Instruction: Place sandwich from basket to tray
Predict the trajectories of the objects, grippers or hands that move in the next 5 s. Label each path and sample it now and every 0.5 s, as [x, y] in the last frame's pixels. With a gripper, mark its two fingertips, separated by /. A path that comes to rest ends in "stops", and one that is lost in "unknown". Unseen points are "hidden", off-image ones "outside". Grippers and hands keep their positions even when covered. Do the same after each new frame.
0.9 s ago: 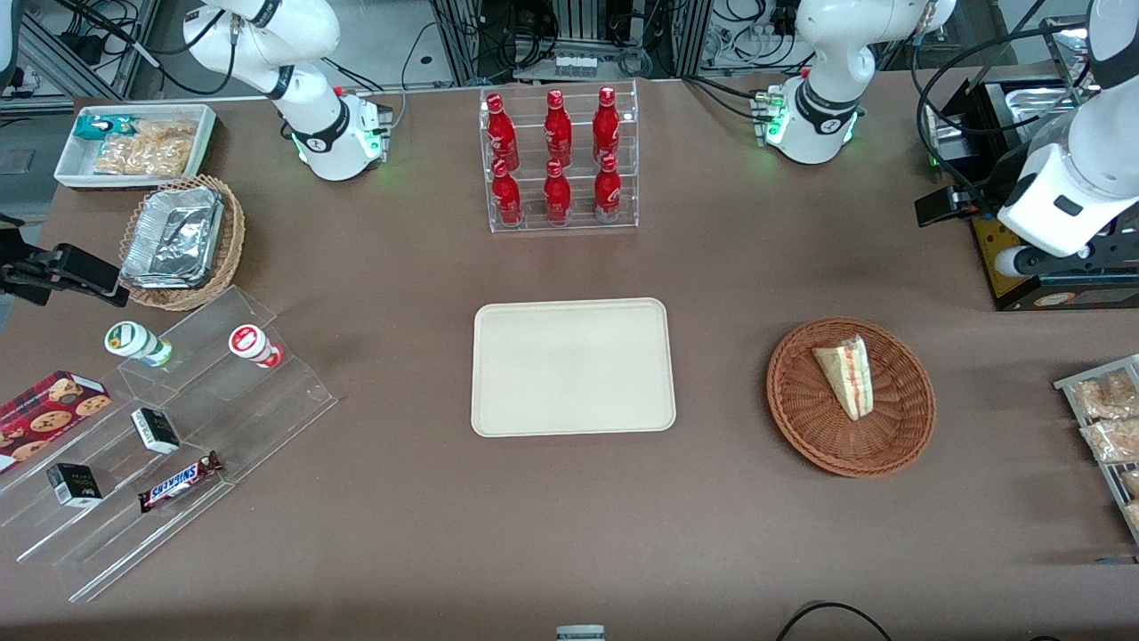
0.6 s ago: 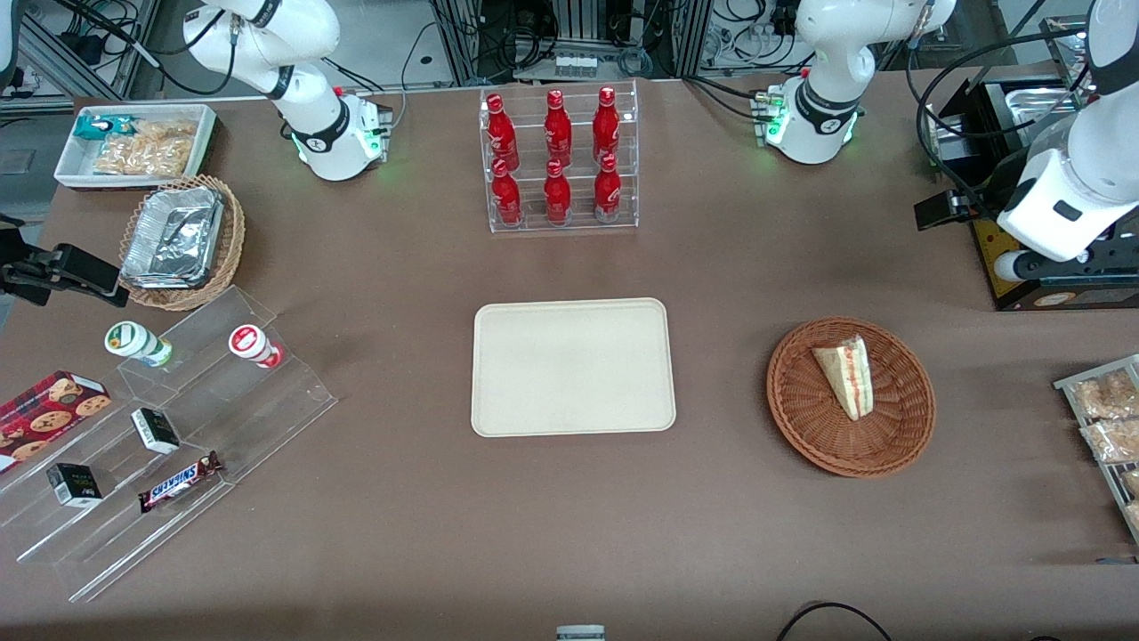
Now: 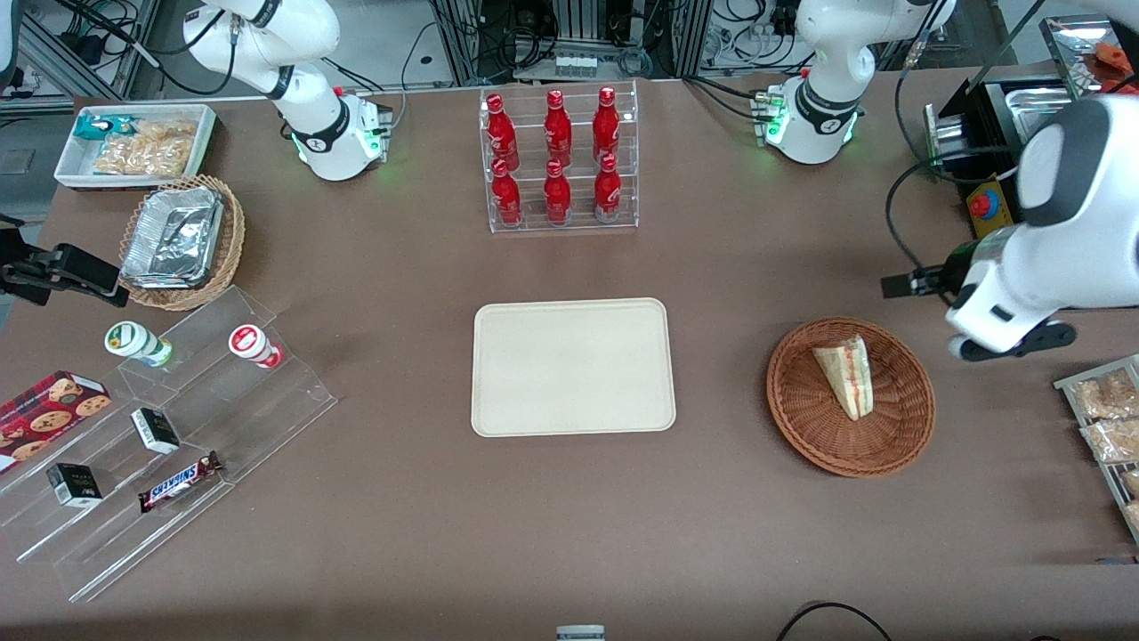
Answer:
wrapped triangular sandwich: [845, 376] [845, 376] [845, 376] [845, 376] [844, 382] [809, 400] [678, 378] [603, 363] [586, 360] stops
gripper: [888, 288]/[950, 275] [843, 330]/[895, 316] [820, 352]/[865, 339] [815, 361]/[856, 346] [837, 360]/[849, 355] [796, 371]/[804, 368] [665, 348]/[673, 347] [591, 335]/[598, 334] [578, 342]/[603, 339] [640, 375]/[692, 360] [795, 352]/[856, 338]

